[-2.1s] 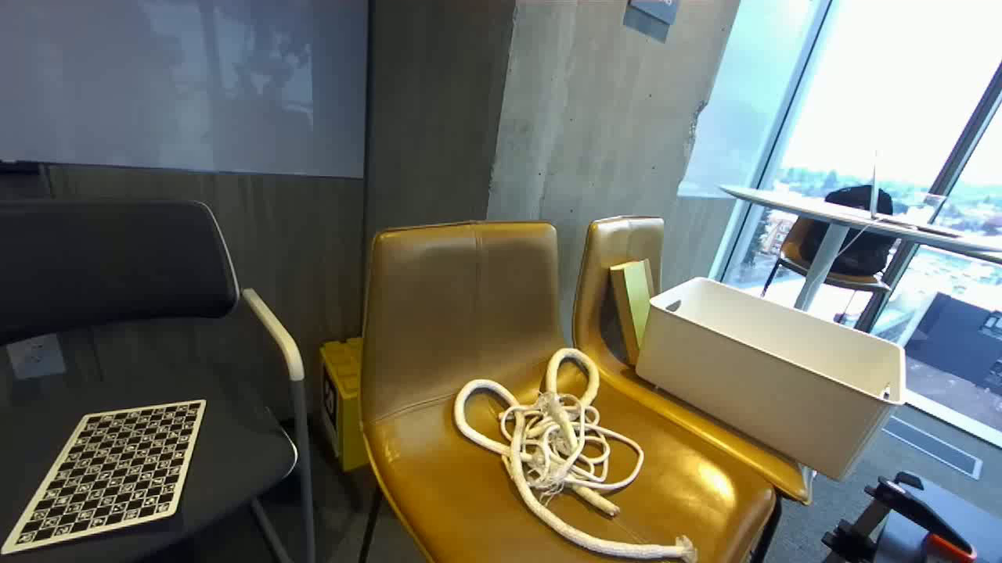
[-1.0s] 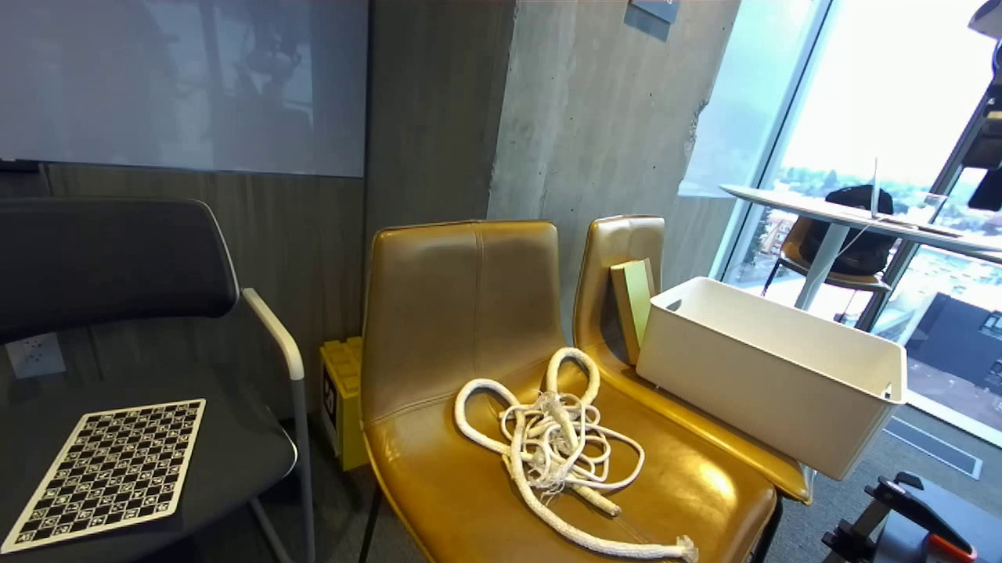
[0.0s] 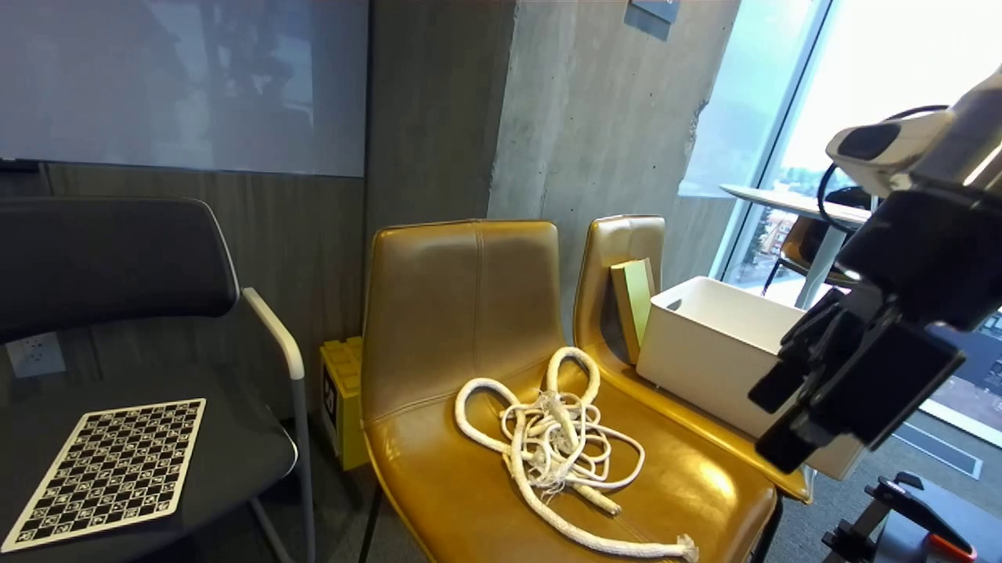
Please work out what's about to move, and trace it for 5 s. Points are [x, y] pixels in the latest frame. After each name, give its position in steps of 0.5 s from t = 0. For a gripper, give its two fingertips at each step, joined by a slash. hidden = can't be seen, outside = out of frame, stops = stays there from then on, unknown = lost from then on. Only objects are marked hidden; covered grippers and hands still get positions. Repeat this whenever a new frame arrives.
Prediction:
thick white rope: [540, 483] [540, 483] [540, 483] [540, 483] [544, 481] [571, 461] [605, 378] [638, 209] [667, 102] [706, 76] [769, 97]
gripper: [758, 406]/[770, 458] [636, 456]/[623, 521] [594, 496]/[574, 558] [566, 519]/[547, 561] [568, 522]/[563, 531] [612, 521]/[608, 530] [626, 342]/[621, 346] [670, 122]/[664, 118] outside outside [820, 16]/[815, 12]

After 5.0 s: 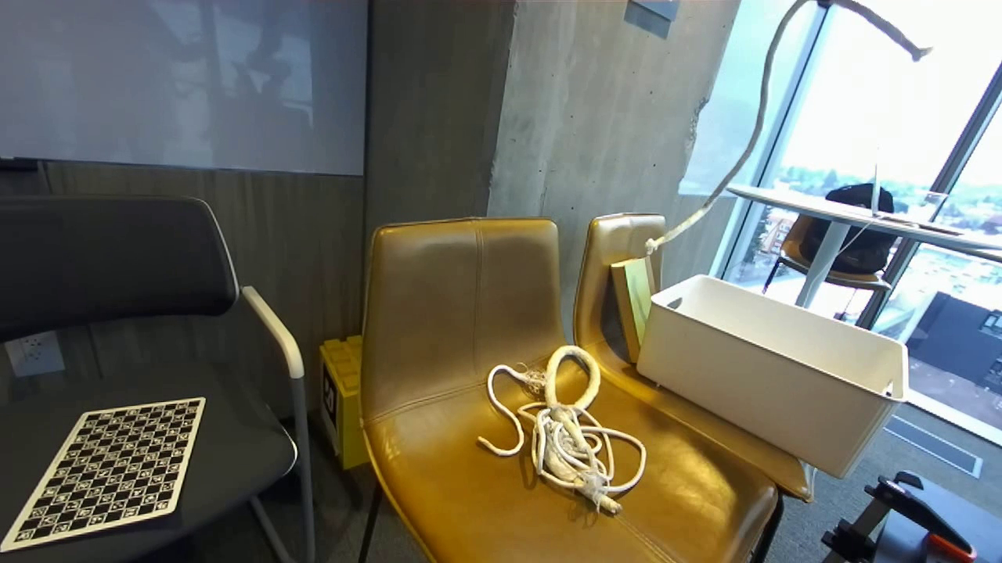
thick white rope: [769, 97] [806, 135] [844, 172] [854, 195] [809, 206] [766, 256] hidden hidden hidden hidden hidden
gripper: [820, 16]/[815, 12] [861, 78]/[856, 76] [907, 106]/[902, 104] [920, 137]/[916, 135] [822, 149]/[818, 147] [786, 198]/[781, 197] [780, 208]/[763, 207] [772, 206]/[749, 204] [725, 246]/[707, 248] [657, 322]/[629, 339] [609, 392]/[571, 417]

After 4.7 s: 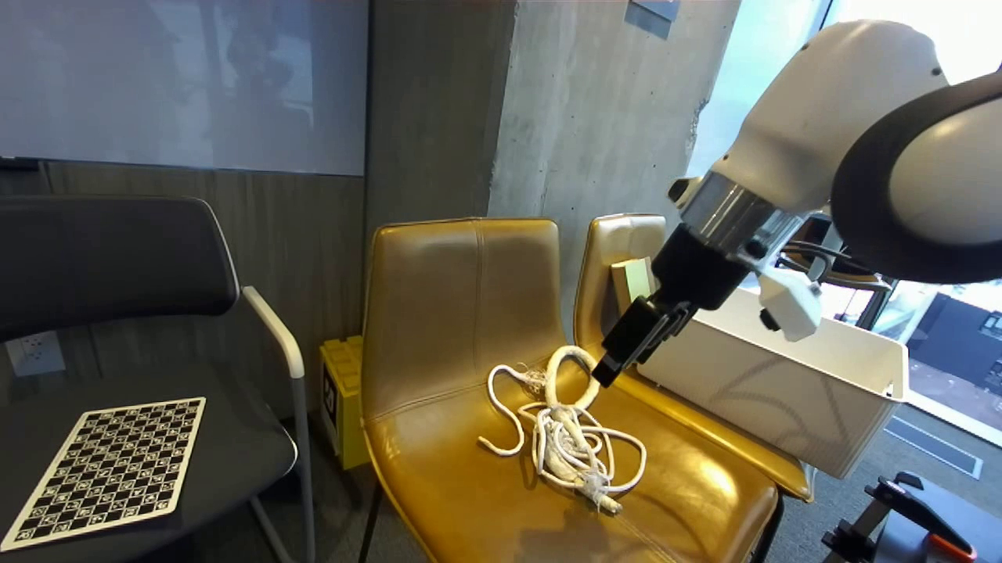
thin white rope: [586, 458] [586, 458] [586, 458] [586, 458] [586, 458] [585, 451] [583, 439] [581, 428] [590, 388] [647, 322] [682, 253]
gripper: [633, 359]/[600, 381] [591, 409]/[549, 436] [580, 420]/[536, 445] [567, 435]/[524, 458] [556, 439]/[514, 461] [538, 458]/[519, 469] [527, 446]/[525, 447] [548, 337]/[546, 338] [622, 191]/[620, 191] [723, 38]/[721, 38] outside

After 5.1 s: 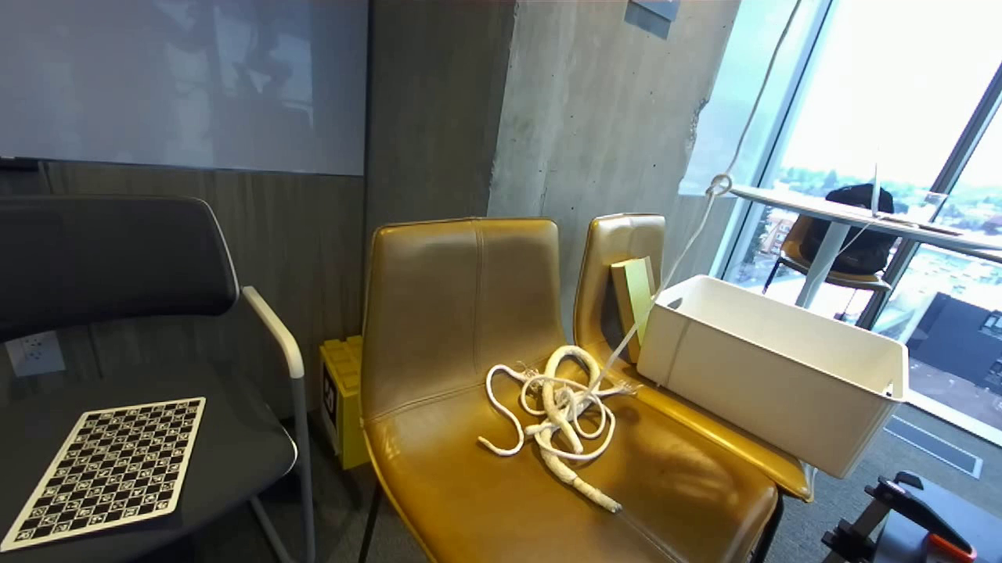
thin white rope: [686, 244] [699, 213] [699, 247] [686, 269] [693, 288] [700, 307] [699, 326] [678, 349] [657, 371] [651, 377] [651, 377]
gripper: outside outside outside [790, 34]/[789, 33] [820, 88]/[818, 88] [836, 120]/[835, 120] [844, 173]/[843, 173] [808, 223]/[803, 224] [788, 221]/[782, 231] [783, 217]/[793, 245] [736, 223]/[749, 268]

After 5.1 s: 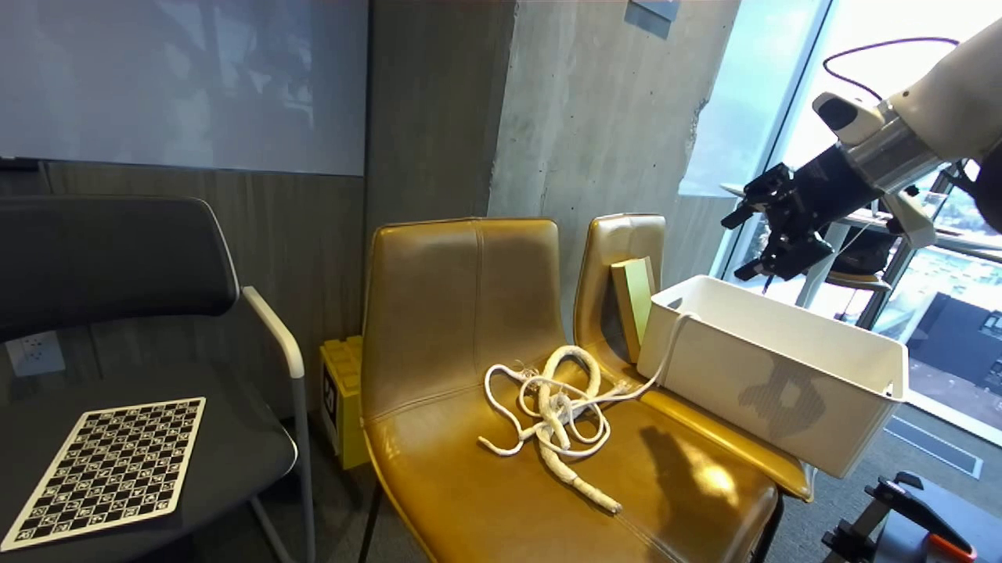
white plastic bin: [770, 371] [770, 371] [770, 371] [770, 371] [770, 371] [770, 371] [774, 371] [789, 378] [803, 385] stops
gripper: [724, 228]/[737, 276] [691, 234]/[700, 279] [671, 260]/[680, 309] [685, 275]/[700, 325] [671, 287]/[688, 335] [655, 290]/[672, 338] [656, 283]/[674, 329] [700, 286]/[721, 333] [714, 299]/[735, 346] [709, 309]/[723, 342] [714, 320]/[720, 334]

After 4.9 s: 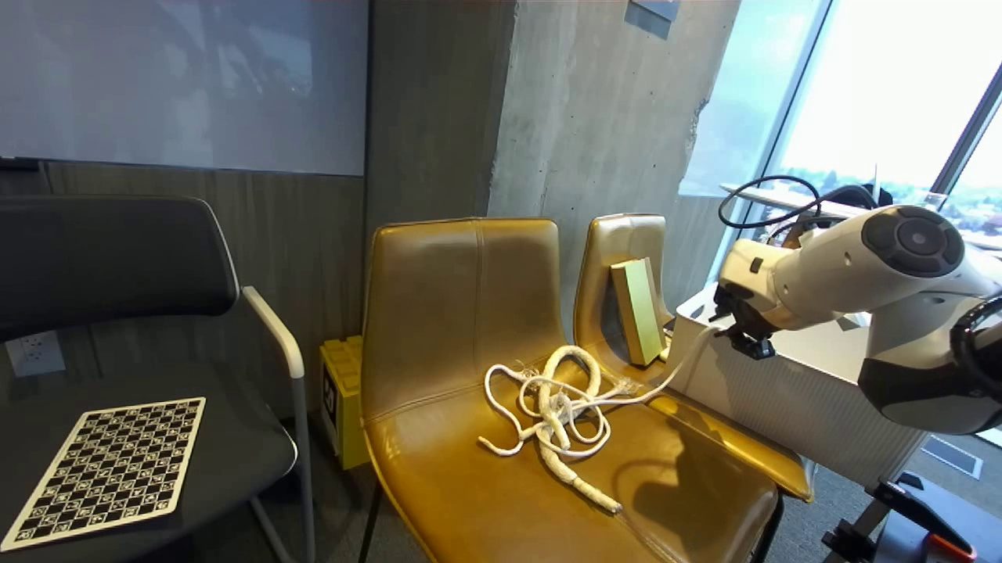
gripper: [712, 320]/[718, 333] [715, 312]/[729, 345] [714, 318]/[725, 346] [716, 330]/[719, 338] [719, 334]/[720, 334] [714, 318]/[720, 340] [696, 303]/[712, 351] [680, 301]/[693, 348] [702, 311]/[717, 356] [698, 323]/[704, 341] [695, 329]/[695, 329]

